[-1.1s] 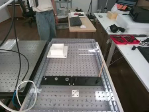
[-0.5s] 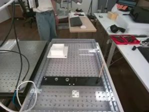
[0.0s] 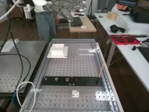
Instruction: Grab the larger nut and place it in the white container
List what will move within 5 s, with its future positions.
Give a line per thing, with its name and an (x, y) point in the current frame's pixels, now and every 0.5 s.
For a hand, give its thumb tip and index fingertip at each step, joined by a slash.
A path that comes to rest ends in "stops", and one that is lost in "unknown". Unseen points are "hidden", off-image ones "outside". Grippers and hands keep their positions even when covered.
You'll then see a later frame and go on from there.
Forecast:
five-fingered robot hand: (69, 8)/(85, 2) (61, 29)/(77, 25) (53, 60)/(67, 58) (52, 75)/(62, 75) (54, 78)/(60, 77) (54, 78)/(60, 77) (54, 79)/(59, 78) (54, 79)/(59, 78) stops
human hand, black glove on the left: outside outside (40, 11)/(44, 9) (41, 16)/(45, 15) (42, 18)/(45, 18) (43, 18)/(46, 19) (43, 19)/(46, 20) (43, 19)/(46, 20) stops

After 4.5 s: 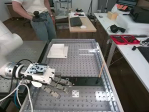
five-fingered robot hand: (55, 80)/(59, 79) (55, 80)/(58, 79) (55, 80)/(58, 79) (55, 80)/(58, 79) (55, 79)/(58, 78) (56, 72)/(60, 71) (57, 55)/(61, 54) (58, 46)/(63, 43) (58, 46)/(66, 42) (59, 46)/(68, 41) (56, 43)/(70, 36)
human hand, black glove on the left: (44, 20)/(47, 20) (44, 20)/(47, 20) (44, 20)/(47, 20) (44, 20)/(47, 20) (44, 19)/(47, 19) (45, 16)/(48, 16) (46, 12)/(49, 12) (47, 10)/(50, 9) outside outside outside
human hand, bare on the right: (53, 23)/(54, 25) (53, 23)/(54, 25) (53, 23)/(54, 25) (53, 23)/(54, 25) (53, 23)/(54, 25) (53, 23)/(54, 25) (53, 22)/(54, 24) (54, 21)/(56, 23) (59, 21)/(61, 21) (64, 20)/(67, 20) (67, 21)/(71, 20)

